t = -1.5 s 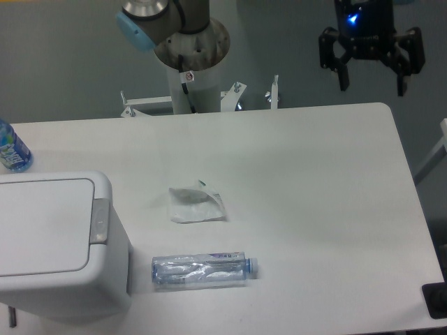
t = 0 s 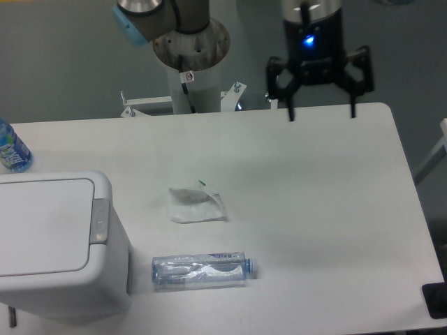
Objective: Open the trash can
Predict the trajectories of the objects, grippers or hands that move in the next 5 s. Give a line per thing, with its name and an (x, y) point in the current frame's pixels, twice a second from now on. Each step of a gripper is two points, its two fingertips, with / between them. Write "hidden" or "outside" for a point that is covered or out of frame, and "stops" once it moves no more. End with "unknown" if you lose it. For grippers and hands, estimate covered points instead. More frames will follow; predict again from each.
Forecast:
gripper: (350, 114)/(294, 118) (275, 145)/(220, 150) (207, 182)/(153, 183) (182, 207)/(131, 211) (173, 215)/(121, 221) (165, 218)/(113, 222) (163, 219)/(110, 223) (162, 220)/(110, 224) (163, 220)/(111, 225) (163, 221)/(111, 226) (162, 219)/(105, 222)

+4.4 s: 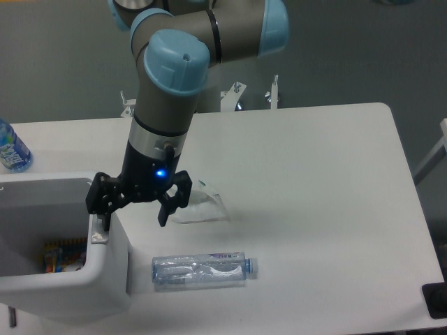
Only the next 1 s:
gripper: (163, 221)/(111, 226) (162, 220)/(107, 223) (215, 202)/(153, 209)

